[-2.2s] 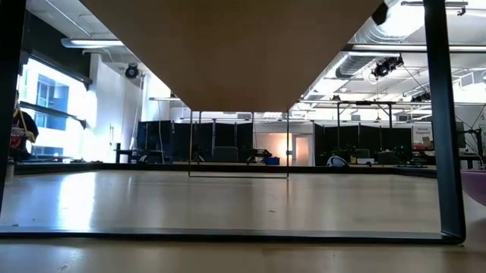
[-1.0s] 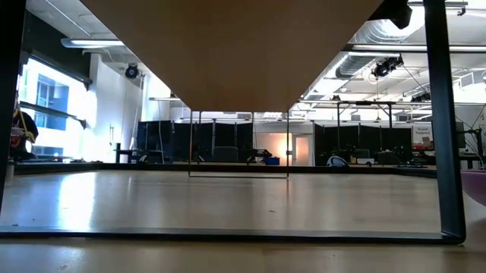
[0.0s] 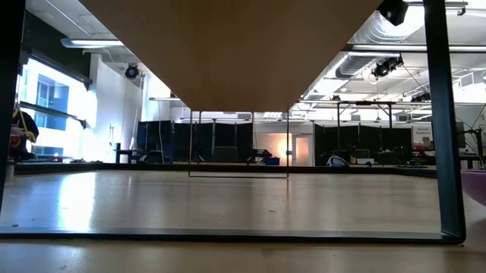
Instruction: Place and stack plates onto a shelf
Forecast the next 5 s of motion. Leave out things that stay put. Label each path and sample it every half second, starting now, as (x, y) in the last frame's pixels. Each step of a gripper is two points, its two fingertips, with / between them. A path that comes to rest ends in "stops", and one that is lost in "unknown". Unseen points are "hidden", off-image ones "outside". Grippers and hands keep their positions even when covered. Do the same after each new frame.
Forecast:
robot's left gripper: (165, 2)/outside outside outside outside outside outside (147, 18)/(147, 18) (133, 62)/(133, 62) (135, 44)/(135, 44) (122, 37)/(122, 37) (109, 35)/(109, 35)
robot's right gripper: outside/(346, 23) (302, 28)/(302, 31) (277, 28)/(277, 29) (269, 57)/(269, 57) (262, 58)/(262, 58) (264, 53)/(264, 53) (306, 30)/(306, 30) (307, 50)/(307, 50) (306, 47)/(306, 47) (288, 35)/(288, 35) (290, 38)/(290, 38)

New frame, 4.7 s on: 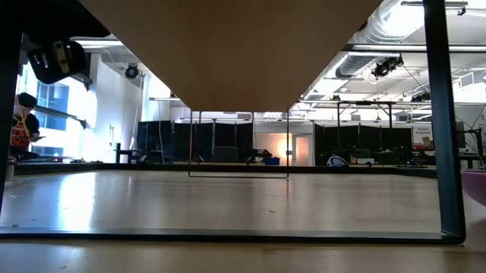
robot's left gripper: (108, 33)/(108, 33) (82, 40)/(82, 40) (79, 38)/(79, 38) (94, 35)/(94, 35) (130, 51)/(130, 51) (120, 44)/(120, 44) (146, 40)/(146, 40) (156, 54)/(156, 54) (160, 61)/(160, 61) (159, 47)/(159, 47) (155, 29)/(155, 29)
robot's right gripper: (290, 25)/(290, 25) (328, 34)/(328, 34) (336, 38)/(336, 38) (311, 42)/(311, 42) (292, 56)/(292, 56) (328, 48)/(328, 48) (273, 52)/(273, 52) (261, 79)/(261, 79) (265, 83)/(265, 83) (294, 47)/(294, 47) outside

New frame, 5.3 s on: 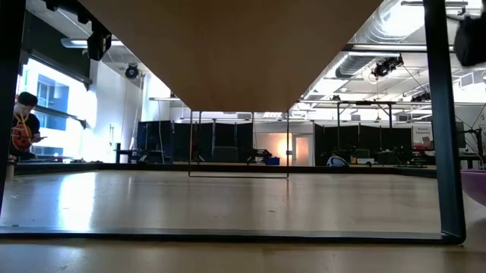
robot's left gripper: (155, 30)/(155, 30) (155, 29)/(155, 29) (155, 26)/(155, 26) (144, 5)/(144, 5) (147, 2)/(147, 2) outside outside outside outside outside outside
robot's right gripper: outside outside outside outside (308, 35)/(308, 35) (284, 84)/(284, 84) (276, 82)/(280, 89) (301, 48)/(308, 64) (341, 37)/(347, 59) (324, 35)/(330, 58) (324, 9)/(326, 36)

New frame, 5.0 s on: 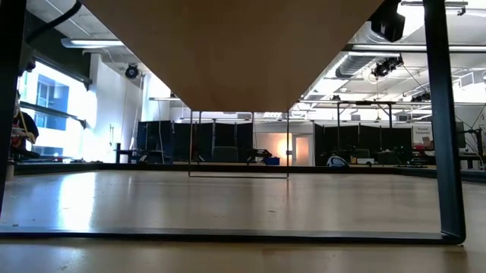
robot's left gripper: outside outside outside outside (179, 14)/(179, 13) (186, 32)/(187, 29) (180, 19)/outside outside outside (137, 20)/(131, 1) (129, 42)/(129, 40)
robot's right gripper: (324, 9)/(326, 36) (326, 5)/(328, 33) (328, 10)/(330, 37) (324, 15)/(326, 40) (327, 16)/(328, 41) (330, 24)/(332, 47) (330, 23)/(331, 46) outside outside outside outside

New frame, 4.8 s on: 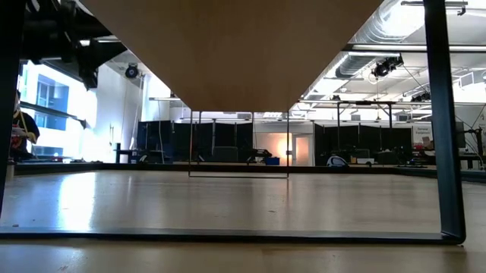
robot's left gripper: (131, 44)/(128, 31) (131, 62)/(131, 61) (131, 64)/(131, 62) (131, 64)/(131, 62) (131, 65)/(131, 63) (131, 65)/(131, 63) (131, 65)/(131, 63) (126, 61)/(126, 60) stops
robot's right gripper: outside outside outside/(377, 11) (381, 47)/(380, 47) (381, 70)/(380, 70) (381, 77)/(381, 77) stops

